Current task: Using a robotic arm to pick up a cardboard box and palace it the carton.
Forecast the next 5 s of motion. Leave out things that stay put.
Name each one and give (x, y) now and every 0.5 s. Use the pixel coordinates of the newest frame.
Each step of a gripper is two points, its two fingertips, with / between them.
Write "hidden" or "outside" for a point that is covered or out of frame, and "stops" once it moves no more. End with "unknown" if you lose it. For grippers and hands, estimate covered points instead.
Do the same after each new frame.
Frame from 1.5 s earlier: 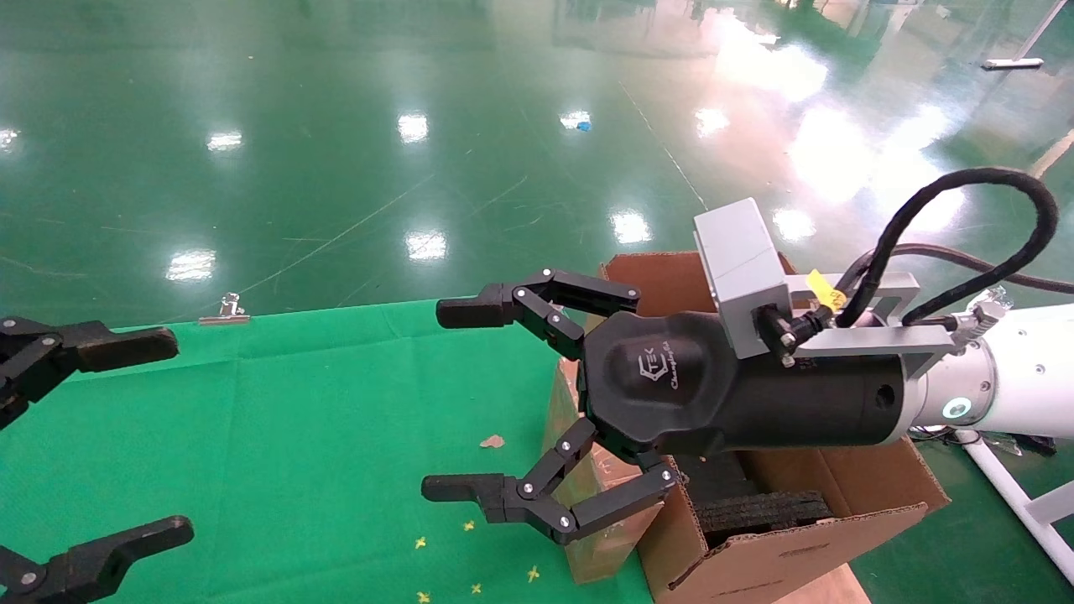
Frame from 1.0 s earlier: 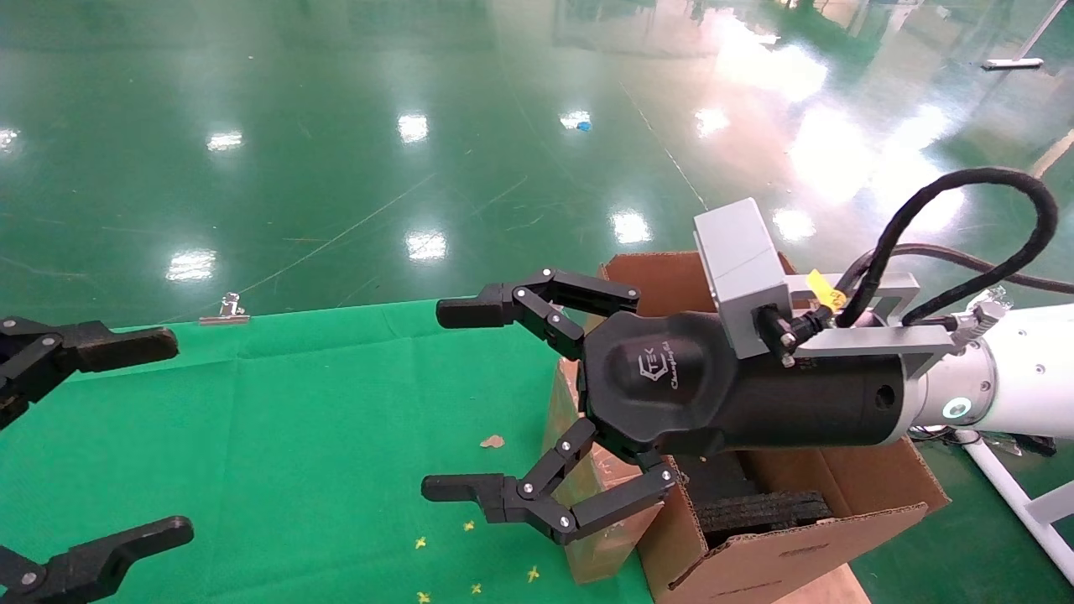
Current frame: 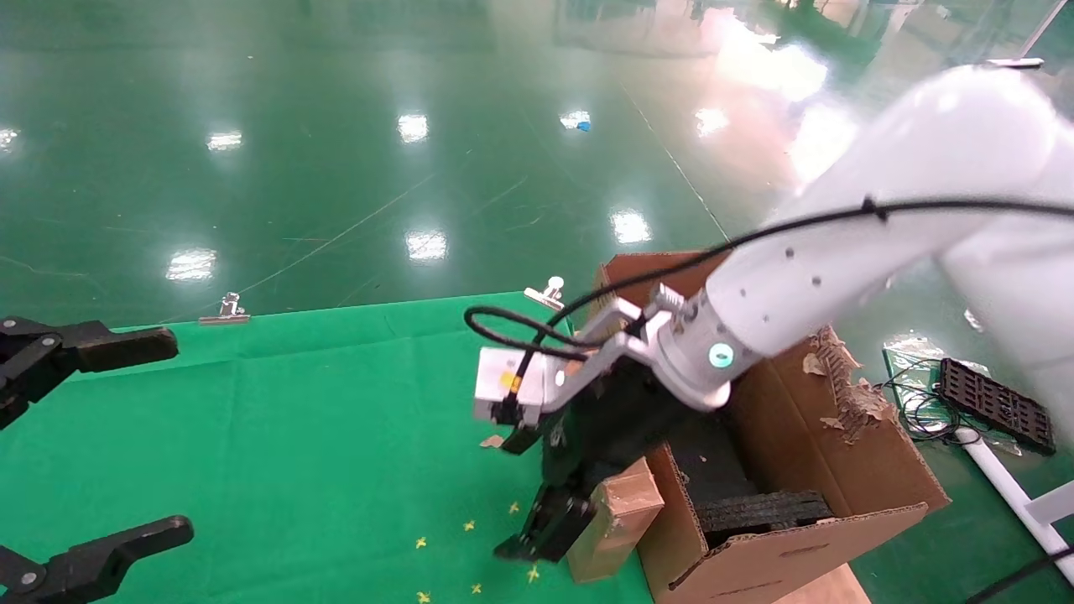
small taped cardboard box: (599, 465) (599, 465) (599, 465) (599, 465) (599, 465) (599, 465) (599, 465) (600, 463) (587, 414) (708, 126) (812, 324)
robot's right gripper: (473, 543)/(478, 454) (555, 480)/(545, 396) (597, 503)/(582, 421) (582, 465)/(591, 391) (549, 409)/(601, 379) (551, 446)/(605, 414) (554, 477)/(605, 443) (565, 481)/(602, 456) (572, 400)/(588, 390) (677, 199)/(689, 195) (785, 310)/(797, 307)

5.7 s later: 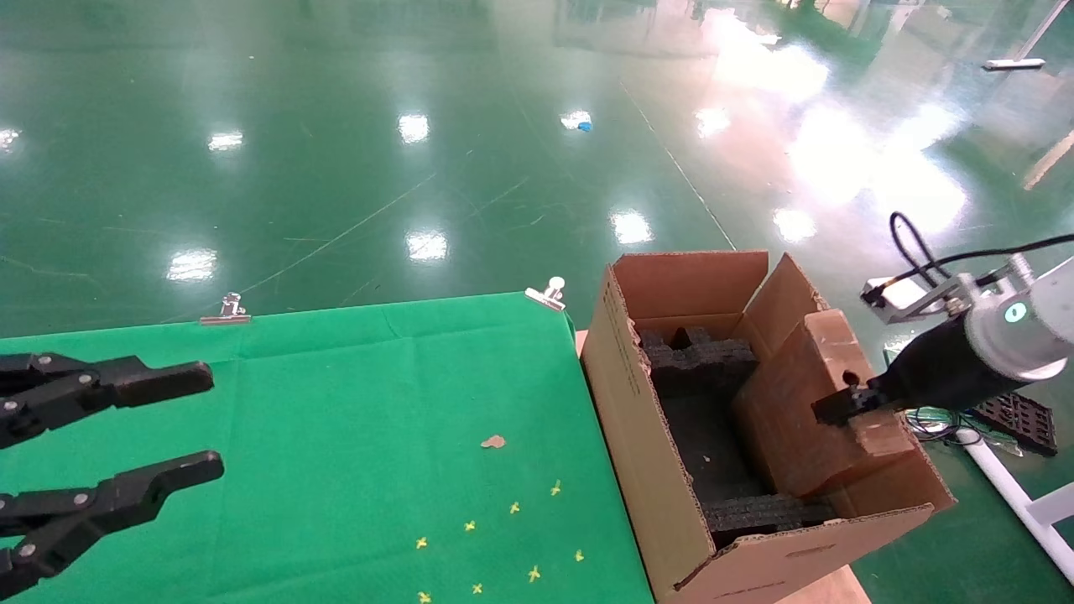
small taped cardboard box: (819, 408) (803, 419) (785, 425) (771, 431) (749, 442) stops
robot's right gripper: (813, 412)/(824, 410) (792, 430)/(803, 429) (778, 437)/(788, 435) (776, 432)/(796, 429) (766, 418)/(804, 411) (748, 298)/(799, 281) (717, 246)/(766, 220) (601, 304)/(639, 272) (497, 358)/(528, 311) (426, 402)/(451, 325) (408, 458)/(422, 325)

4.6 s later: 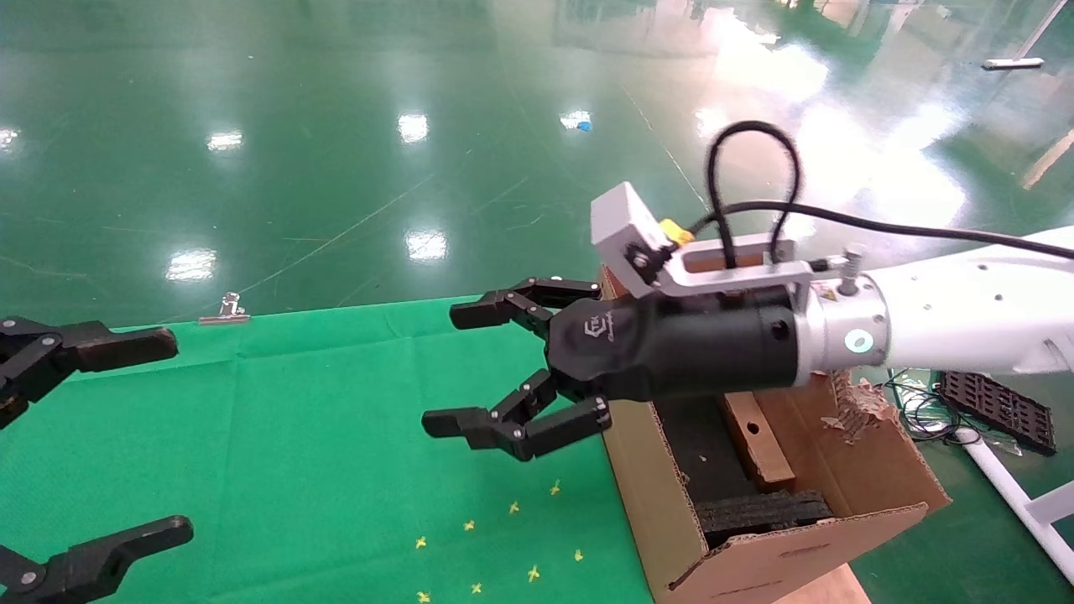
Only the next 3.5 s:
robot's right gripper: (418, 411)/(440, 325) (409, 470)/(422, 326) stops

